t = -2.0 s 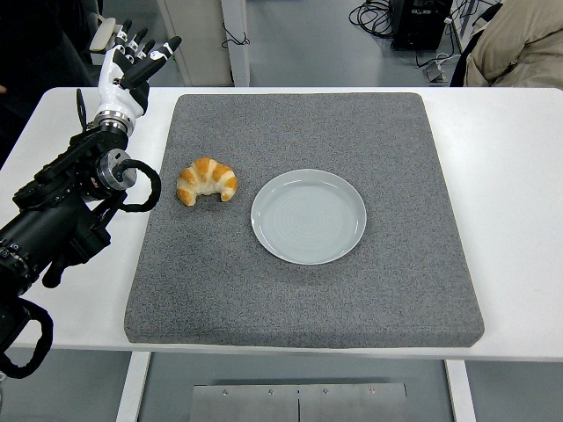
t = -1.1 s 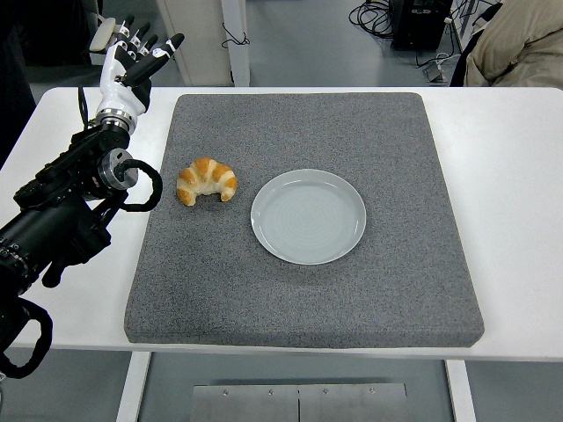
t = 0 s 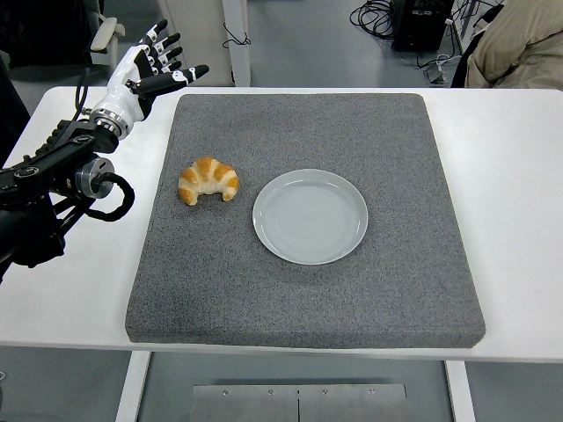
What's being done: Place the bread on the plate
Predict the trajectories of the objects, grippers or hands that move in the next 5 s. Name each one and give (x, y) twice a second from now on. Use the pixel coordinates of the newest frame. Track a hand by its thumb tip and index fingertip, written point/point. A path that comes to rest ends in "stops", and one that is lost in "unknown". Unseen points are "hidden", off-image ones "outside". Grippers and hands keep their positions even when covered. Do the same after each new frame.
croissant: (207, 180) (207, 180) (207, 180) (207, 180) (207, 180) (207, 180) (207, 180) (207, 180) (207, 180) (207, 177) (200, 135)
white and black robot hand: (208, 68)/(165, 21) (199, 99)/(172, 31) (186, 116)/(183, 37) (190, 158)/(208, 83) (199, 186)/(226, 114) (202, 195)/(230, 125) (204, 201)/(232, 132) (205, 201)/(232, 137) (208, 197)/(232, 151) (211, 190)/(230, 159) (204, 147)/(222, 119)

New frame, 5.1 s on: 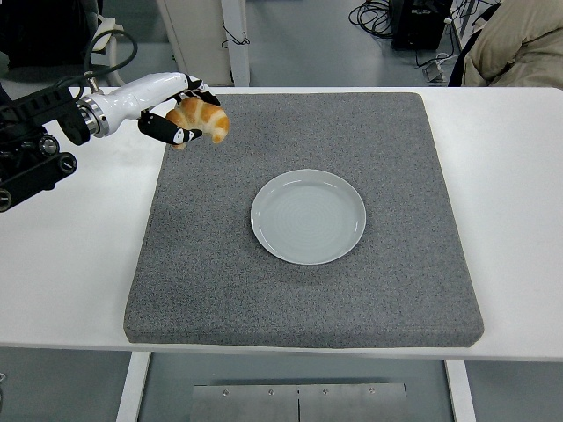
croissant: (197, 120) (189, 84) (207, 61) (272, 80) (311, 113) (306, 149) (303, 180) (304, 197) (305, 207) stops
white and black robot hand: (201, 134)/(219, 105) (195, 97)/(213, 67) (212, 74)/(231, 42) (275, 96)/(300, 64) (313, 129)/(342, 99) (307, 164)/(334, 137) (305, 193)/(330, 169) (306, 209)/(330, 187) (306, 219)/(330, 198) (308, 222)/(331, 201) (305, 224)/(336, 185)

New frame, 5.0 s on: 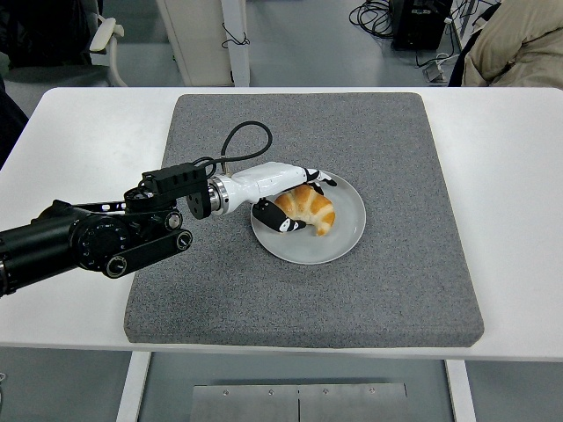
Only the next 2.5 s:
white and black robot hand: (305, 224)/(336, 185) (309, 223)/(342, 149) (314, 174)/(325, 95) (296, 113)/(278, 45) (264, 56)/(224, 10) (242, 48)/(197, 20)

